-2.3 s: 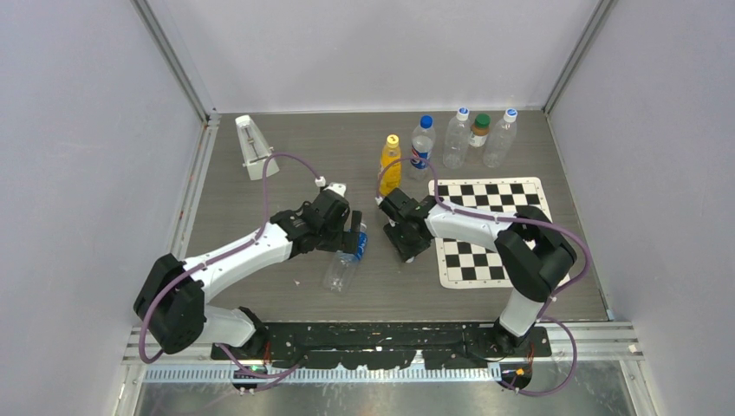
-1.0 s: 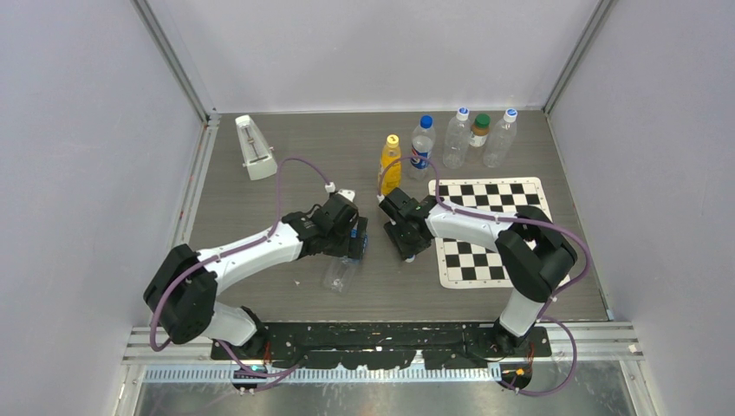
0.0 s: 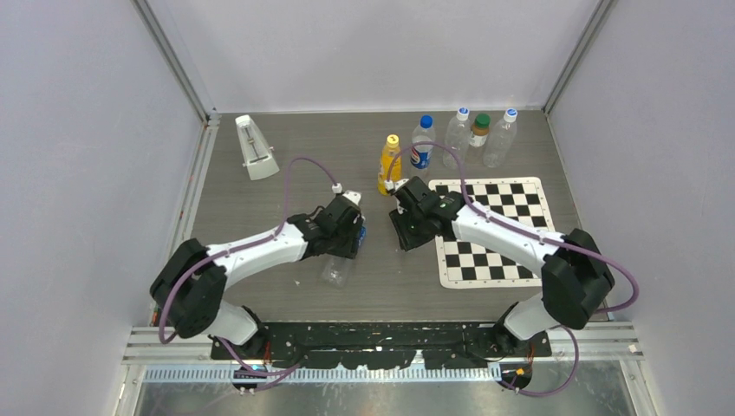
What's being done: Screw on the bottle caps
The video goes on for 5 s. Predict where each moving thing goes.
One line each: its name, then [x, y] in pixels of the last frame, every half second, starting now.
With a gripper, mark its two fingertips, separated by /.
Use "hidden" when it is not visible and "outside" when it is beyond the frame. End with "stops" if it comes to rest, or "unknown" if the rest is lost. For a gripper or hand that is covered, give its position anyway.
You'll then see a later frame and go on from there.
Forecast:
clear bottle with blue label: [345, 253] [342, 232] [332, 222] [340, 230] [345, 235] [346, 235] [349, 237] [352, 240] stops
small white bottle cap: hidden hidden [382, 204] [377, 211] [375, 215] [377, 217] [379, 220] [380, 224] stops
robot's left gripper: [341, 247]/[354, 250] [335, 223]/[348, 230] [326, 221]/[338, 233] [332, 222]/[342, 237] [340, 228]/[349, 243] [341, 229]/[350, 245] [344, 232]/[352, 247] [347, 233]/[354, 248] [349, 236]/[356, 252] stops
robot's right gripper: [404, 246]/[413, 241] [398, 212]/[407, 206] [384, 207]/[389, 199] [376, 215]/[378, 205] [378, 222]/[379, 212] [380, 225]/[381, 215] [380, 221]/[381, 211] [382, 229]/[382, 218] stops

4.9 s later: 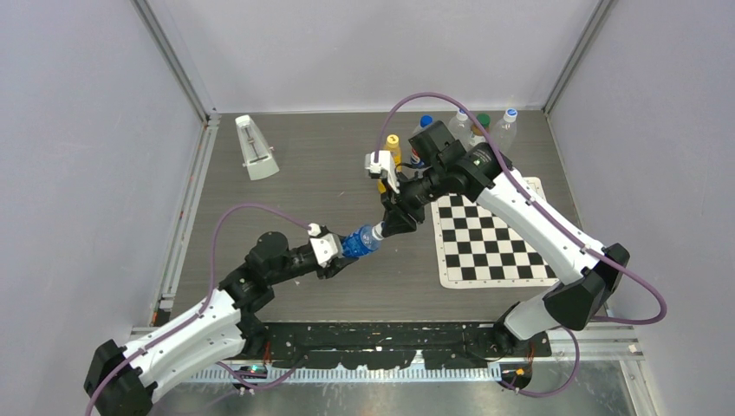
clear bottle with blue label: [354, 245] [355, 236] [356, 228] [358, 226] [361, 224] [362, 220] [363, 214] [361, 211] [357, 211] [348, 216] [332, 241]
small white bottle cap: [379, 230] [376, 218] [373, 206] [375, 203] [377, 201] [379, 198] [380, 193] hidden hidden [385, 218] [380, 213]
robot's left gripper: [352, 240]/[358, 255] [351, 231]/[360, 245] [353, 224]/[362, 237] [358, 229]/[366, 243] [361, 229]/[369, 243] [359, 214]/[368, 227] [357, 209]/[368, 221] [356, 204]/[368, 216] [344, 208]/[356, 219] [339, 216]/[351, 226] [325, 238]/[338, 243]
robot's right gripper: [382, 234]/[383, 224] [378, 220]/[381, 211] [374, 210]/[378, 201] [378, 212]/[380, 202] [380, 212]/[382, 203] [377, 196]/[383, 189] [379, 190]/[388, 188] [376, 188]/[395, 188] [397, 178]/[416, 166] [402, 206]/[421, 196] [400, 220]/[419, 216]

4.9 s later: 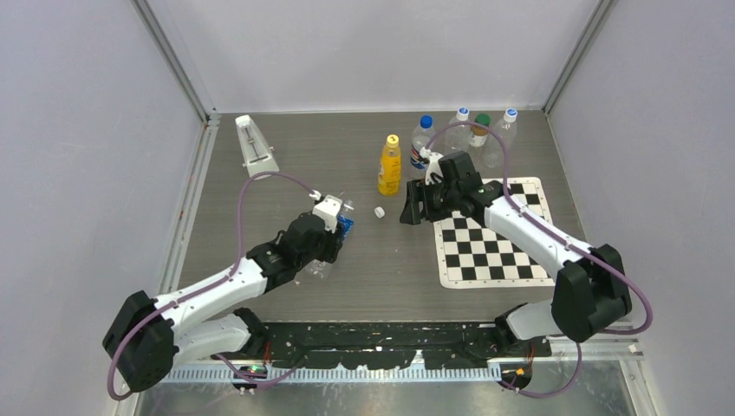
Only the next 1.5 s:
clear bottle with blue label: [333, 240] [322, 247] [331, 253] [335, 255]
robot's left gripper: [326, 237]/[339, 243] [316, 245]/[329, 247] [304, 232]/[336, 233] [228, 202]/[269, 203]
robot's right gripper: [401, 220]/[420, 216] [378, 222]/[396, 212] [417, 196]/[450, 189] [500, 185]/[543, 192]

